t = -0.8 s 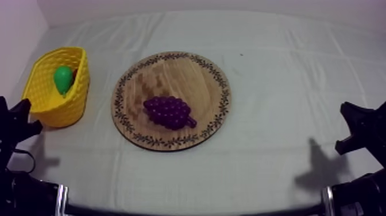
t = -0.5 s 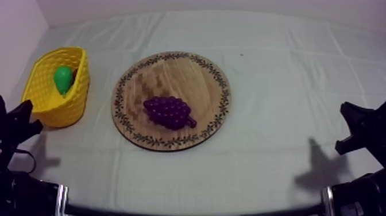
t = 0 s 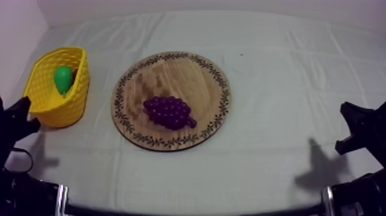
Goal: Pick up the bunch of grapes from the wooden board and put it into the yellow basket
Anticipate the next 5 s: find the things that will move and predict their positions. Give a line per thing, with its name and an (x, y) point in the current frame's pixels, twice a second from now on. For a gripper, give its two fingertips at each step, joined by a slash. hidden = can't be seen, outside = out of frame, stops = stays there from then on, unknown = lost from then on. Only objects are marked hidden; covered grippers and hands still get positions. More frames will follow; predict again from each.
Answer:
robot's left gripper: (30, 102)/(30, 102) (17, 77)/(17, 77) (25, 44)/(26, 44) (54, 16)/(54, 16) outside (146, 33)/(146, 33) (146, 48)/(152, 65) (141, 47)/(153, 92) (151, 68)/(161, 108) (155, 84)/(163, 120) (159, 90)/(165, 126)

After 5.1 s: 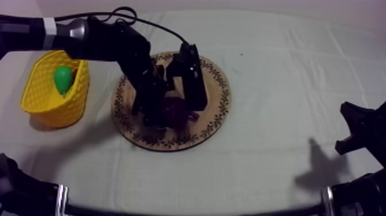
purple bunch of grapes: (169, 113) (170, 113) (170, 104) (147, 87) (108, 64) (67, 54) (50, 69) (53, 84) (60, 97) stops
robot's left gripper: (159, 91)/(165, 126) (162, 92)/(167, 127) (164, 92)/(169, 114) (150, 76)/(156, 97) (99, 66)/(109, 84) (52, 48)/(70, 54) (43, 76)/(61, 78) (34, 73)/(63, 75) (31, 46)/(46, 44) (22, 46)/(22, 46) (27, 88)/(27, 88)

